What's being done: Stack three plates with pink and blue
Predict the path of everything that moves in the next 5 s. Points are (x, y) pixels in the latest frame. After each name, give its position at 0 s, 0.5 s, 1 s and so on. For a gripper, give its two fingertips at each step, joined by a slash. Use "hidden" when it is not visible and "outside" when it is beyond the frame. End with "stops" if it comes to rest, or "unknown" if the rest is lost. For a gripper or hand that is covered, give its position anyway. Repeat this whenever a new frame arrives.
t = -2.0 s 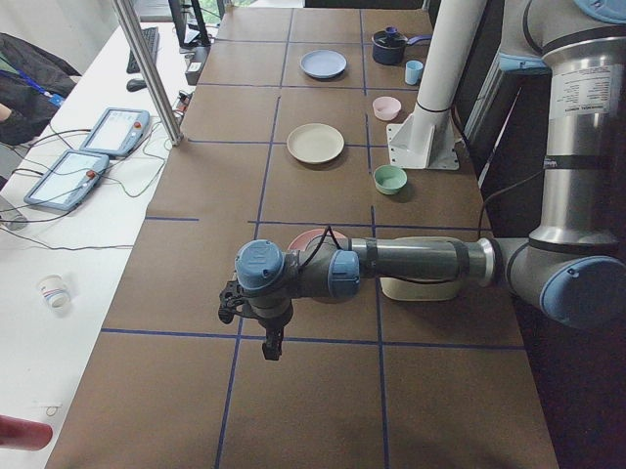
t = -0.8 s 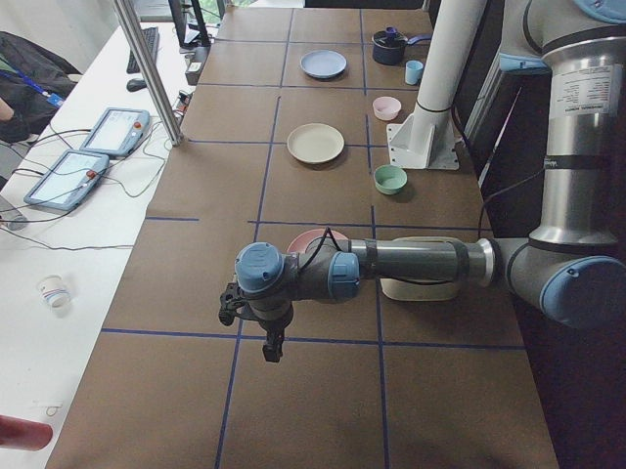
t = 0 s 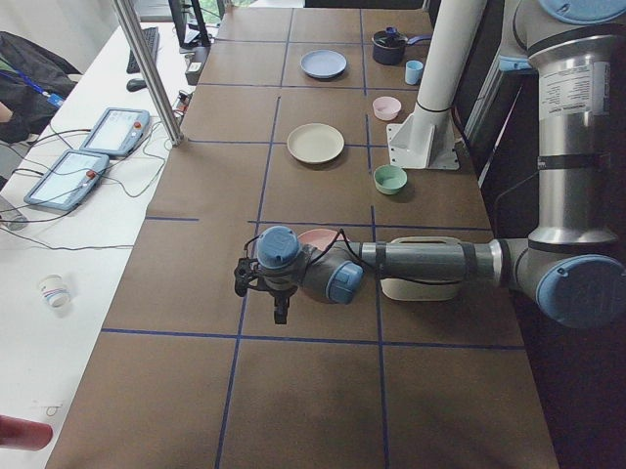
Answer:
pink plate: (321, 256) (321, 256) (320, 257) (316, 258) (312, 244) (304, 213) (280, 159) (293, 153) (305, 146) (314, 142) (315, 142)
robot's left gripper: (287, 314)/(289, 282) (302, 311)/(302, 282) (311, 303)/(311, 277) (314, 298)/(314, 284) (321, 285)/(321, 283) (307, 247)/(307, 246) (297, 177)/(296, 175) (323, 149)/(322, 148) (329, 147)/(329, 146) (330, 152)/(326, 144) (326, 150)/(316, 130)
robot's right gripper: (311, 3)/outside (310, 3)/outside (310, 2)/outside (310, 3)/outside (310, 2)/outside (306, 1)/outside (306, 3)/outside (300, 16)/(303, 11) (304, 31)/(307, 25) (306, 39)/(309, 33) (313, 49)/(315, 41)

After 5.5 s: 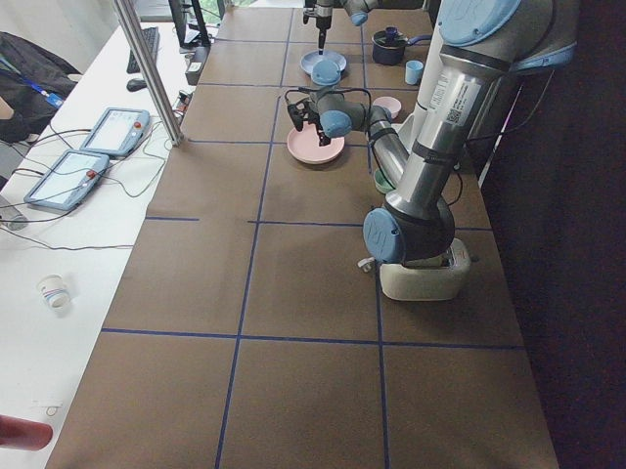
blue plate: (323, 64) (323, 64) (323, 64) (314, 56) (302, 46) (303, 64) (308, 90) (312, 117) (314, 130) (315, 136) (315, 140)
robot's left gripper: (322, 145)/(312, 125) (319, 148)/(309, 127) (310, 169)/(301, 146) (289, 224)/(288, 198) (270, 295)/(275, 266) (274, 310)/(280, 278) (279, 320)/(285, 288) (280, 324)/(286, 291) stops
robot's right gripper: (321, 55)/(323, 47) (324, 55)/(325, 49) (324, 53)/(324, 52) (320, 46)/(321, 45) (309, 34)/(309, 34) (298, 44)/(298, 43) (309, 79)/(309, 78) (317, 106)/(317, 105) (316, 110)/(317, 108) (313, 108)/(315, 101) (301, 81)/(300, 71)

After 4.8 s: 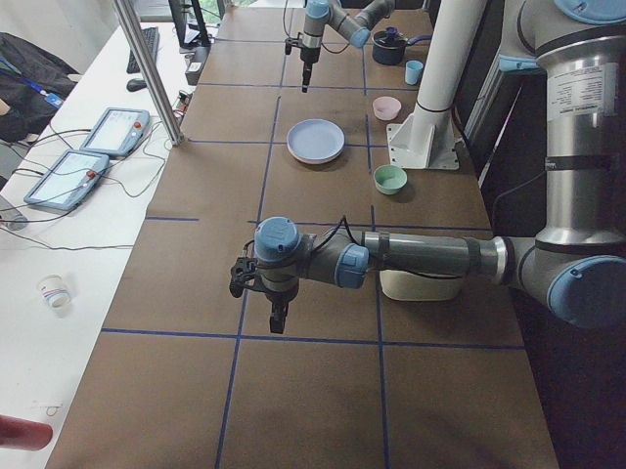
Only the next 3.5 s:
robot's left gripper: (281, 327)/(287, 294) (283, 335)/(289, 301) (289, 345)/(294, 309) stops
robot's right gripper: (306, 95)/(307, 85) (295, 58)/(294, 48) (300, 29)/(298, 21) (310, 13)/(308, 7) (314, 9)/(314, 3) (312, 5)/outside stops

